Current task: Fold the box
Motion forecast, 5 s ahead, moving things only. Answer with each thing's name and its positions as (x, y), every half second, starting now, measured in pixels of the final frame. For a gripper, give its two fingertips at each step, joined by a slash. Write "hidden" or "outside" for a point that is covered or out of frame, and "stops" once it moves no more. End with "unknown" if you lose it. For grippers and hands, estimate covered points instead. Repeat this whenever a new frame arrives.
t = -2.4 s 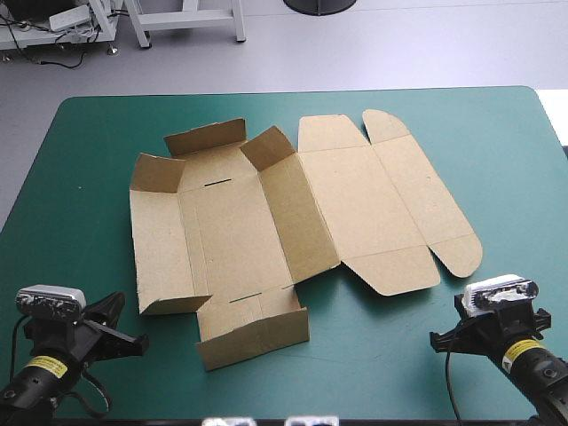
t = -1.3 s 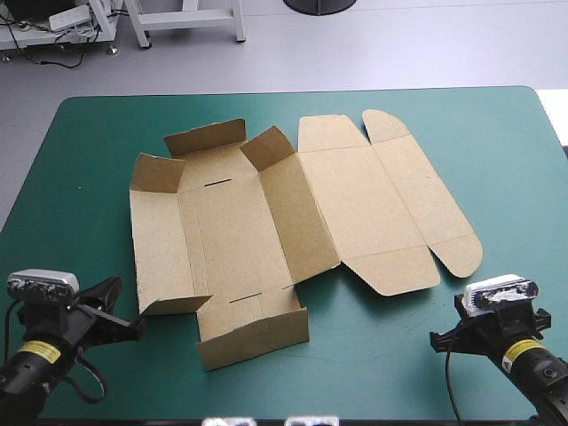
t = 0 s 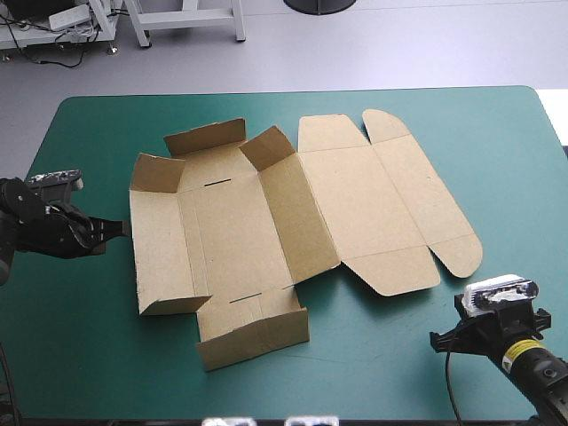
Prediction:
brown cardboard box: (295, 224) (295, 224) (295, 224) (297, 224) (302, 223) (296, 218) (280, 212) (283, 223) (301, 246) (319, 270) (344, 300)
left gripper: (106, 243)/(105, 251) (133, 256)/(116, 264) (159, 262)/(132, 272) (176, 262)/(150, 271) (186, 265)/(167, 269) (169, 241)/(161, 243) (153, 186)/(147, 188) (169, 164)/(165, 164) (203, 172)/(199, 170) (237, 180)/(234, 176) (282, 195)/(281, 189)
right gripper: (456, 297)/(462, 296) (457, 298)/(463, 297) (459, 299)/(465, 297) (459, 299)/(465, 297) (459, 299)/(465, 297) (459, 299)/(465, 297) (457, 295)/(463, 293) (461, 286)/(467, 284) (471, 275)/(478, 273) (481, 264)/(488, 262) (504, 246)/(512, 244)

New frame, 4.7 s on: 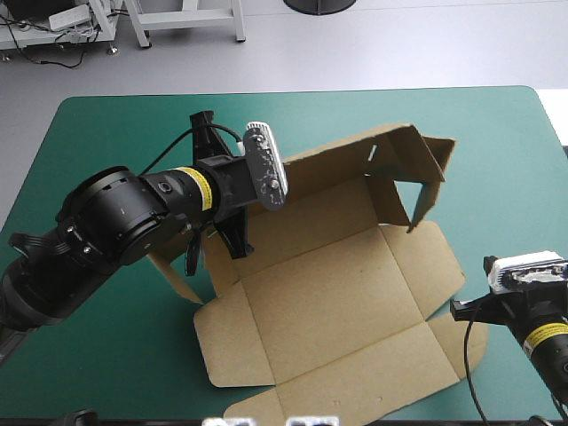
brown cardboard box: (327, 280) (352, 303) stops
left gripper: (252, 184)/(249, 178) (305, 192)/(304, 187) (325, 191)/(324, 186) stops
right gripper: (485, 259)/(493, 257) (531, 236)/(538, 234) (547, 186)/(554, 184) (540, 153)/(545, 153) (536, 147)/(540, 150) (494, 159)/(496, 163) (468, 185)/(469, 190) (455, 208)/(456, 214) (443, 223)/(444, 229) (432, 234)/(433, 241) (422, 244)/(424, 250)

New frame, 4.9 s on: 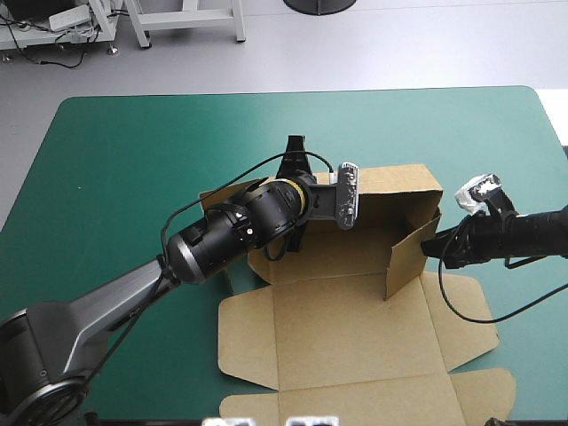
brown cardboard box: (354, 306) (356, 303) (357, 301) (357, 299) (366, 299) (374, 300) (377, 302) (374, 303) (373, 303) (378, 299) (378, 291)
left gripper: (326, 193)/(325, 187) (326, 191)/(325, 185) (325, 188)/(324, 183) (323, 185)/(322, 179) (324, 190)/(322, 185) (329, 202)/(324, 183) (342, 232)/(331, 181) (318, 242)/(298, 178) (247, 220)/(209, 171) (166, 180)/(126, 142) (128, 172)/(94, 140)
right gripper: (422, 245)/(423, 251) (423, 233)/(425, 240) (424, 225)/(425, 231) (422, 218)/(424, 225) (415, 204)/(423, 210) (421, 193)/(436, 201) (421, 193)/(434, 198) (421, 193)/(431, 197) (428, 194)/(436, 198) (445, 215)/(452, 217) (442, 194)/(449, 196)

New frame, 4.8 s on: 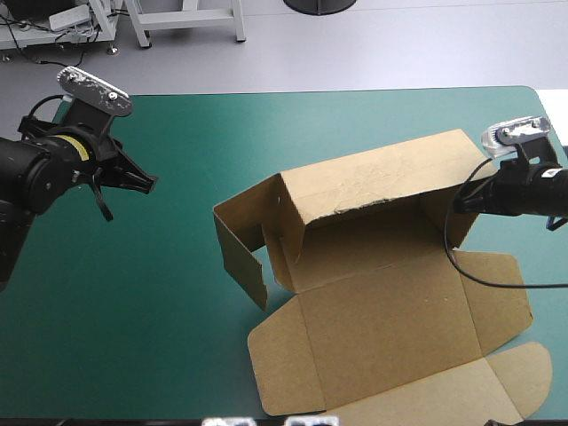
brown cardboard box: (381, 292) (373, 290) (366, 288) (362, 285) (359, 282) (357, 280) (357, 280) (357, 280) (362, 285) (354, 268) (355, 215)
left gripper: (128, 170)/(92, 137) (129, 175)/(97, 145) (130, 180)/(101, 153) (131, 178)/(108, 156) (131, 175)/(115, 159) (127, 170)/(119, 160) (121, 165)/(118, 160) (122, 165)/(118, 161) (122, 164)/(119, 160) (123, 163)/(119, 158) (123, 147)/(120, 143)
right gripper: (455, 201)/(462, 203) (422, 185)/(429, 186) (389, 169)/(397, 168) (390, 159)/(403, 159) (391, 148)/(408, 150) (393, 140)/(414, 142) (393, 151)/(416, 150) (385, 177)/(407, 173) (379, 186)/(392, 181) (373, 166)/(382, 163) (394, 111)/(402, 111)

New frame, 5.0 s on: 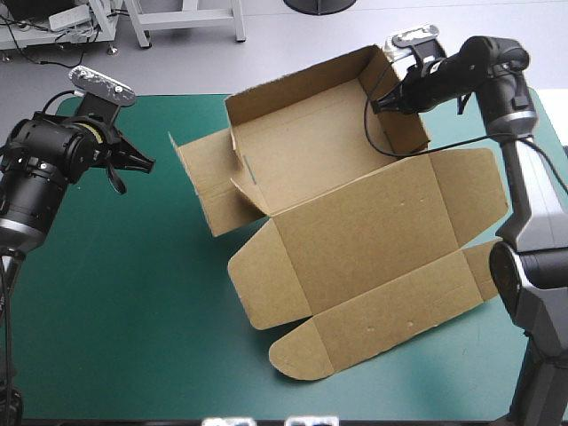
brown cardboard box: (355, 213) (386, 157) (360, 155) (355, 151) (351, 149) (342, 151) (339, 154) (324, 163) (307, 177) (291, 191) (274, 205)
left gripper: (123, 146)/(120, 142) (105, 128)/(103, 123) (161, 118)/(159, 113) (178, 103)/(176, 97) (190, 97)/(189, 91) (210, 101)/(208, 95) (213, 111)/(212, 104) (210, 122)/(209, 115) (203, 126)/(200, 120) (194, 127)/(189, 121) (186, 127)/(178, 122)
right gripper: (395, 108)/(403, 108) (451, 64)/(458, 67) (446, 55)/(453, 58) (445, 51)/(452, 55) (438, 48)/(445, 52) (413, 56)/(420, 58) (405, 61)/(412, 64) (383, 69)/(390, 72) (366, 82)/(373, 84) (353, 96)/(361, 98) (340, 110)/(348, 112)

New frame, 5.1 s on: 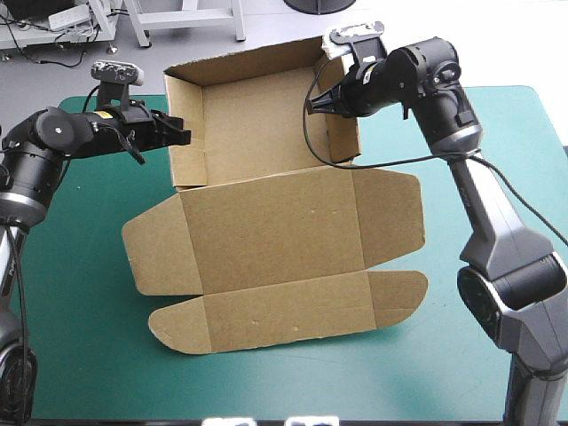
brown cardboard box: (272, 207) (266, 249) (264, 263) (264, 264) (269, 264) (280, 254) (280, 254) (280, 254) (280, 254) (300, 265) (350, 231)
left gripper: (185, 127)/(177, 122) (185, 167)/(177, 166) (187, 183)/(178, 182) (190, 187)/(180, 185) (197, 186)/(177, 182) (173, 128)/(155, 145) (117, 110)/(104, 116) (39, 174)/(28, 174) (69, 248)/(51, 252) (77, 272)/(53, 279) (65, 271)/(42, 271)
right gripper: (338, 112)/(347, 114) (325, 160)/(334, 158) (322, 178)/(331, 175) (322, 182)/(332, 178) (326, 181)/(341, 177) (337, 144)/(356, 138) (352, 132)/(373, 129) (343, 151)/(363, 147) (335, 164)/(351, 158) (331, 164)/(342, 160) (380, 118)/(390, 116)

